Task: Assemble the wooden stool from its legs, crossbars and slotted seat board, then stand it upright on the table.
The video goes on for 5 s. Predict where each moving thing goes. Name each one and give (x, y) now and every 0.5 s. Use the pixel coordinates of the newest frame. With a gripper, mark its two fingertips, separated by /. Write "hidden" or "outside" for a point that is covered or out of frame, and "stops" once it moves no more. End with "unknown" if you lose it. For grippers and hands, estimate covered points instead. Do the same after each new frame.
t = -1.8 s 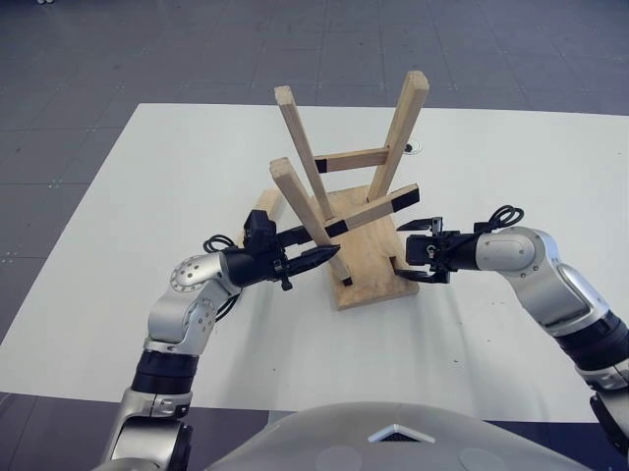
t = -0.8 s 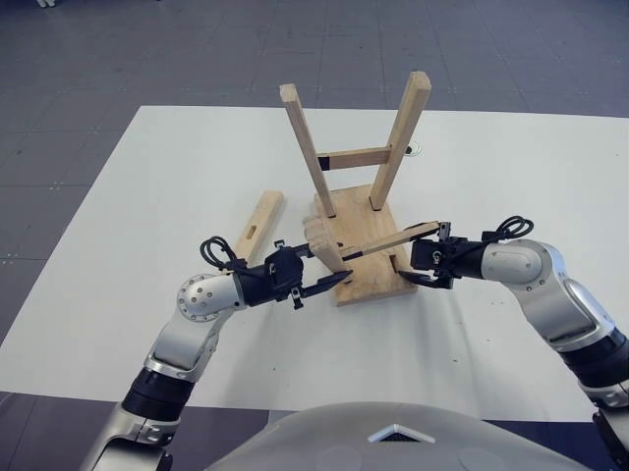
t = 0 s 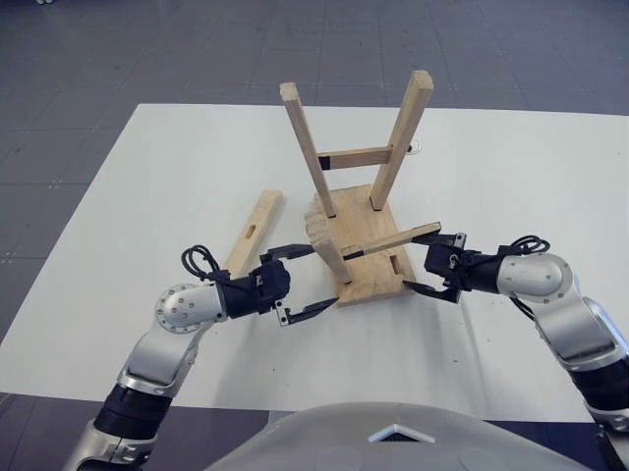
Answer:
wooden stool assembly: (358, 208) (358, 205) (351, 187) (351, 187) (351, 187) (348, 182) (345, 177) stops
slotted wooden leg with black tip: (247, 243) (247, 243) (247, 243) (247, 243) (247, 243) (247, 243) (247, 243) (247, 243) (247, 243) (228, 180) hidden
left gripper: (318, 248)/(339, 298) (327, 257)/(347, 299) (303, 228)/(327, 266) (301, 147)/(335, 178) (318, 54)/(361, 75) outside outside outside (220, 272)/(250, 276) (205, 212)/(234, 213) (283, 0)/(319, 0)
right gripper: (411, 240)/(402, 282) (448, 233)/(431, 268) (412, 231)/(395, 264) (433, 219)/(410, 241) (456, 208)/(427, 216) (452, 211)/(423, 220) (448, 213)/(419, 225) (452, 205)/(422, 215) (459, 194)/(426, 202) (474, 168)/(436, 174) (472, 29)/(442, 17)

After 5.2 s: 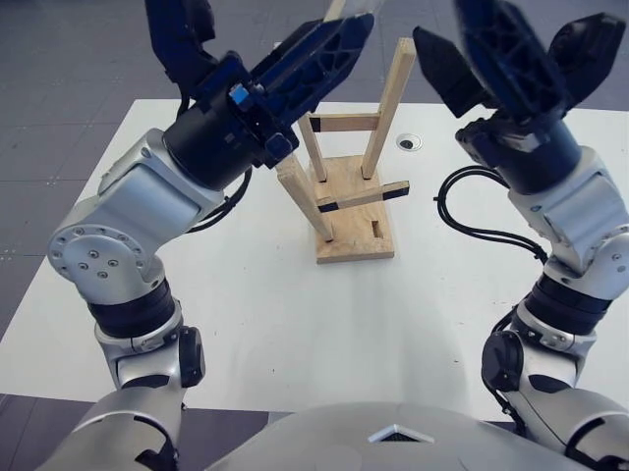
slotted wooden leg with black tip: (347, 3) (440, 47) (450, 60) (460, 77) (470, 97) (461, 188) (446, 153) (424, 214) (417, 213) (411, 212) (404, 208)
left gripper: (333, 19)/(374, 15) (354, 109)/(389, 127) (348, 128)/(380, 152) (317, 119)/(339, 151) (262, 85)/(270, 128) (300, 228)/(323, 262) (303, 220)/(327, 251) (285, 216)/(311, 247) (286, 217)/(312, 248) (287, 219)/(313, 250) (290, 225)/(316, 256)
right gripper: (416, 28)/(460, 0) (398, 44)/(472, 8) (397, 70)/(438, 55) (404, 94)/(423, 91) (416, 116)/(427, 119) (434, 203)/(424, 215) (415, 166)/(404, 180) (393, 218)/(386, 240) (389, 216)/(380, 239) (385, 215)/(375, 239) (383, 213)/(373, 237)

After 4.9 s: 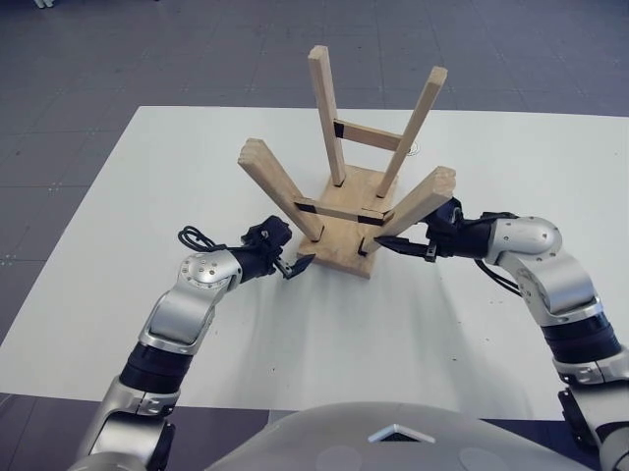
wooden stool assembly: (351, 184) (352, 172) (361, 165) (370, 158) (371, 158) (374, 159) (376, 161) (371, 164) (362, 173) (359, 186) (359, 188)
slotted wooden leg with black tip: (406, 211) (395, 195) (399, 192) (401, 186) (402, 186) (406, 188) (410, 191) (407, 195) (405, 205) (417, 213) (421, 214)
left gripper: (289, 224)/(316, 255) (293, 231)/(319, 259) (334, 175)/(351, 202) (381, 108)/(388, 132) (374, 141)/(377, 165) (278, 126)/(291, 144) (182, 78)/(202, 90) (250, 164)/(256, 168) (281, 186)/(286, 192) (272, 203)/(276, 208) (281, 230)/(285, 235)
right gripper: (383, 215)/(374, 239) (379, 203)/(371, 228) (384, 198)/(373, 221) (388, 192)/(374, 213) (389, 193)/(375, 213) (392, 195)/(378, 215) (395, 197)/(381, 218) (393, 200)/(379, 221) (391, 208)/(377, 231) (396, 218)/(388, 243) (407, 213)/(396, 253)

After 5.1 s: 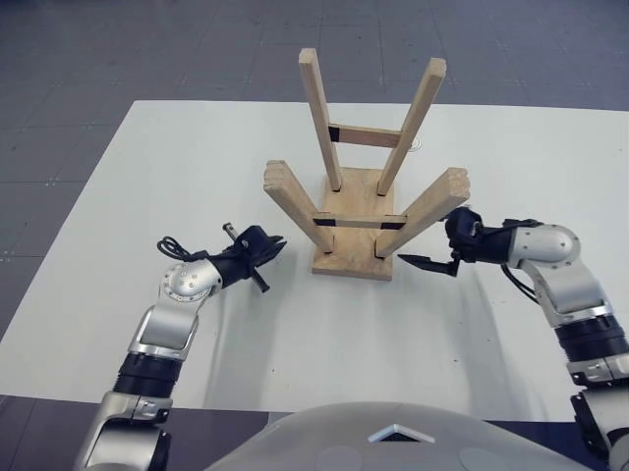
wooden stool assembly: (359, 187) (356, 186) (357, 180) (361, 178) (361, 178) (367, 174) (372, 171) stops
slotted wooden leg with black tip: (421, 214) (420, 209) (429, 184) (433, 180) (433, 180) (435, 182) (435, 185) (434, 187) (436, 186) (437, 185) (443, 173)
left gripper: (283, 236)/(287, 241) (311, 268)/(313, 274) (313, 235)/(316, 240) (309, 227)/(313, 232) (308, 225)/(312, 230) (307, 230)/(311, 235) (306, 235)/(310, 240) (307, 236)/(311, 241) (317, 234)/(320, 239) (327, 232)/(330, 237) (317, 228)/(320, 234)
right gripper: (410, 211)/(397, 255) (418, 211)/(397, 240) (467, 149)/(438, 174) (472, 0)/(452, 0) (458, 0)/(437, 0) outside outside (438, 74)/(412, 82) (430, 132)/(412, 139) (422, 190)/(413, 196) (411, 202)/(399, 212)

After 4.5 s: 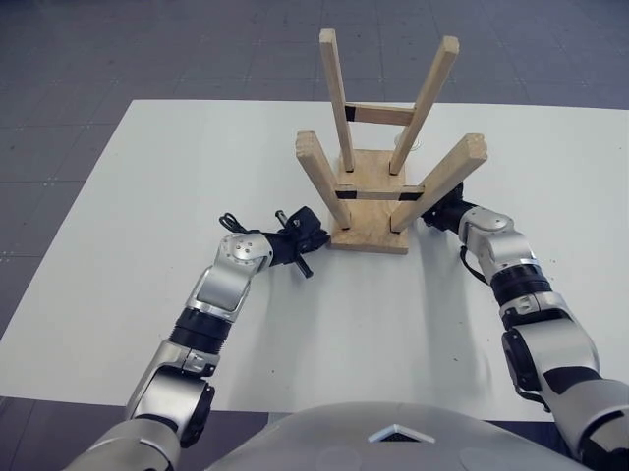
wooden stool assembly: (376, 166) (376, 169) (376, 172) (375, 175) (373, 188) (371, 213) (366, 228) (362, 247) (356, 238) (350, 229) (344, 220)
slotted wooden leg with black tip: (437, 185) (443, 173) (449, 161) (455, 148) (447, 152) (435, 162) (423, 181) (411, 223) (398, 218) (384, 213) (380, 213)
left gripper: (327, 232)/(330, 237) (317, 228)/(320, 234) (307, 224)/(311, 230) (297, 221)/(301, 226) (283, 237)/(287, 249) (295, 259)/(300, 280) (300, 253)/(306, 270) (288, 244)/(296, 250) (283, 265)/(290, 278) (277, 287)/(284, 306) (277, 282)/(284, 305)
right gripper: (422, 190)/(413, 196) (411, 202)/(399, 212) (400, 215)/(386, 228) (389, 227)/(372, 244) (402, 236)/(394, 251) (416, 252)/(411, 273) (419, 258)/(414, 276) (431, 261)/(424, 272) (436, 247)/(428, 262) (441, 233)/(433, 251) (440, 227)/(432, 248)

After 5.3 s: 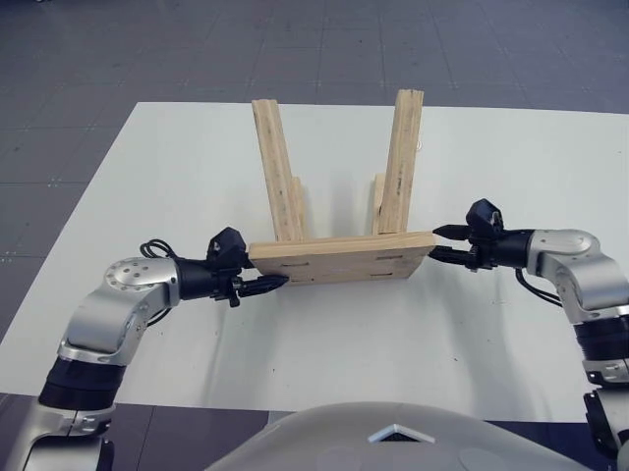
wooden stool assembly: (340, 215) (340, 209) (335, 208) (337, 212) (330, 176) (319, 113) (320, 109) (320, 109) (322, 108) (325, 110) (333, 120)
slotted wooden leg with black tip: (384, 218) (383, 216) (379, 215) (383, 220) (380, 179) (372, 108) (372, 105) (372, 105) (374, 104) (376, 105) (385, 116)
left gripper: (280, 257)/(289, 279) (267, 238)/(276, 264) (265, 240)/(273, 265) (265, 245)/(271, 267) (256, 185)/(259, 188) (243, 80)/(240, 56) (209, 58)/(188, 20) outside outside (261, 0)/(272, 0) outside
right gripper: (432, 232)/(425, 252) (436, 250)/(433, 273) (409, 247)/(405, 272) (412, 247)/(406, 268) (409, 184)/(405, 188) (403, 81)/(402, 58) (414, 47)/(422, 11) outside outside (346, 0)/(339, 0) outside

